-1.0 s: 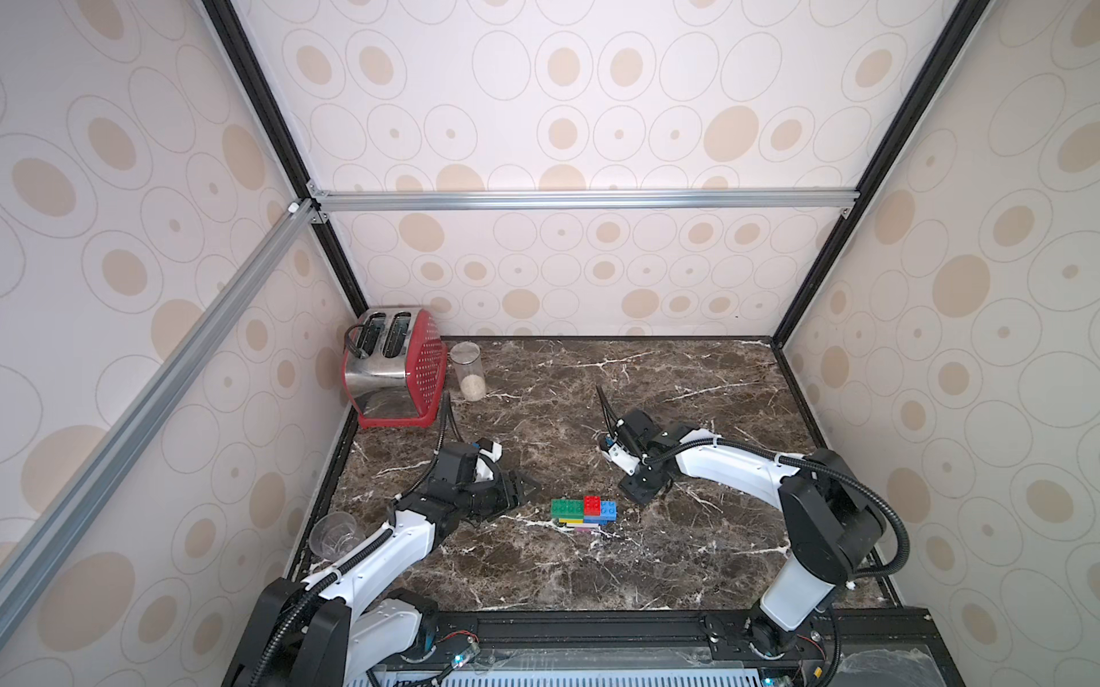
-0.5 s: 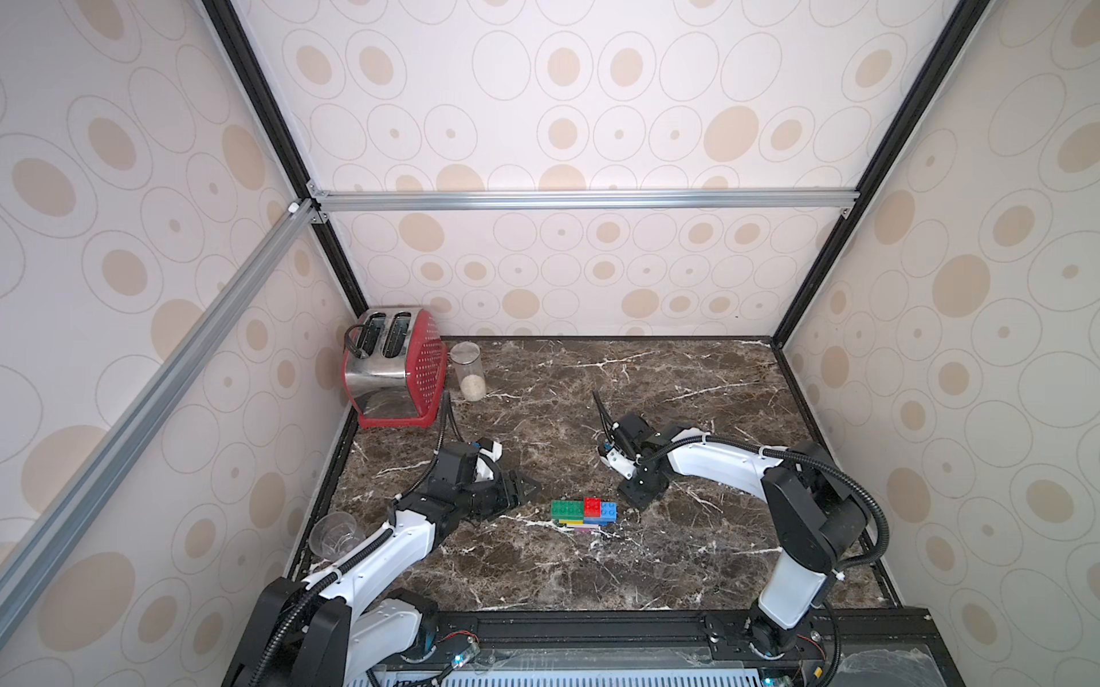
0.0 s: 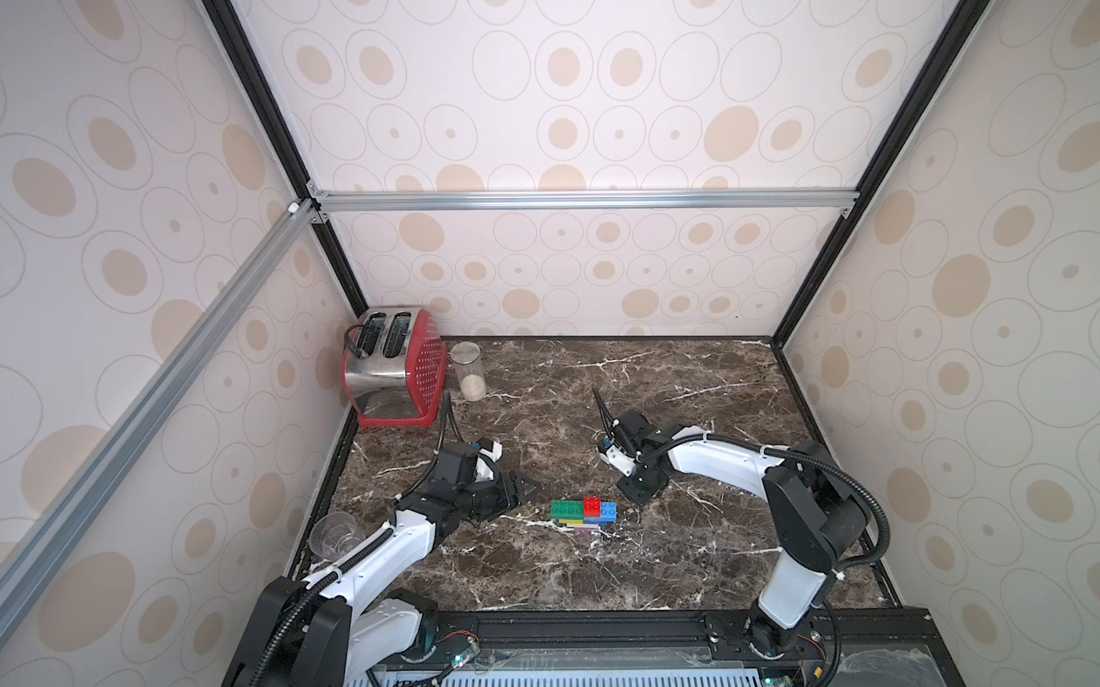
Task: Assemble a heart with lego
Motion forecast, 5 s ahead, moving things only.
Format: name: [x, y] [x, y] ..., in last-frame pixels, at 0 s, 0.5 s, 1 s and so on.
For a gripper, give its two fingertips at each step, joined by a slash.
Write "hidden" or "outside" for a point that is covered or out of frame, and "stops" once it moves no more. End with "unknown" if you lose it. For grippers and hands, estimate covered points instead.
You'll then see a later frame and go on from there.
small orange lego brick: hidden hidden [581, 476] hidden hidden hidden hidden hidden hidden hidden [586, 508]
robot's right gripper: [630, 498]/[639, 488] [629, 469]/[637, 459] [573, 486]/[574, 473] [573, 506]/[573, 493] [571, 510]/[572, 496] [575, 512]/[576, 498] [575, 512]/[576, 499] [576, 513]/[577, 500] [575, 513]/[576, 500] [584, 511]/[585, 499] [584, 518]/[585, 505]

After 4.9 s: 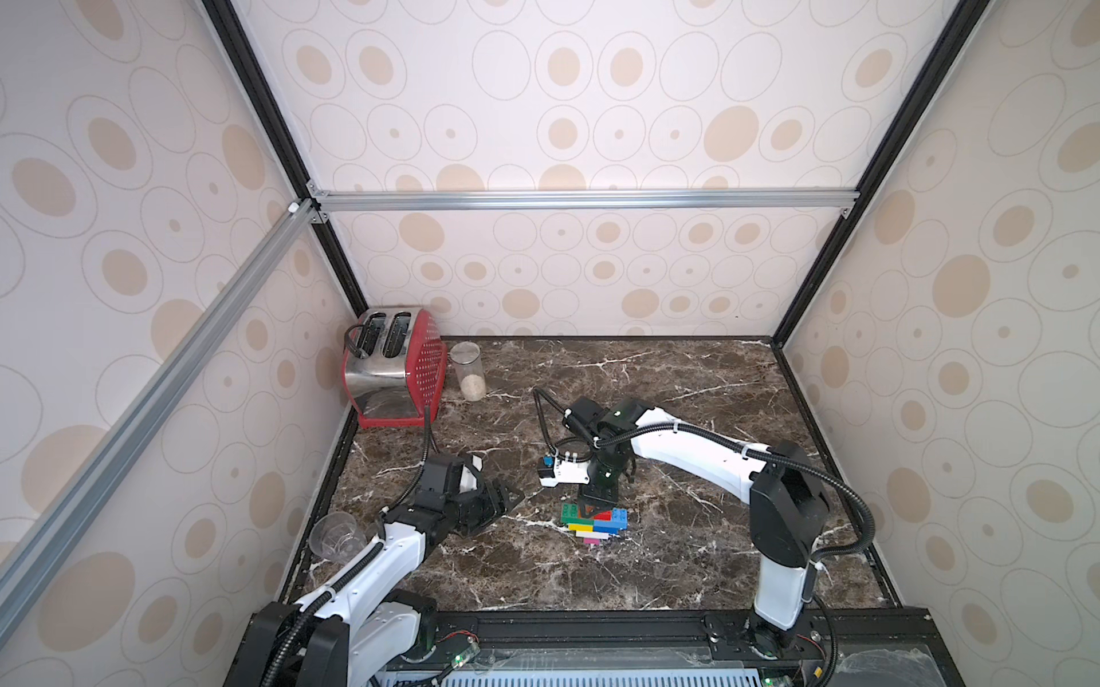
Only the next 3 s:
robot's left gripper: [504, 512]/[523, 495] [505, 502]/[525, 487] [496, 489]/[519, 475] [417, 446]/[459, 432] [411, 443]/[453, 438] [396, 443]/[438, 433] [402, 430]/[444, 422]
robot's right gripper: [584, 516]/[585, 502] [585, 508]/[588, 489] [611, 470]/[624, 446] [718, 450]/[764, 449] [725, 442]/[770, 449] [706, 426]/[747, 429] [705, 428]/[746, 431]

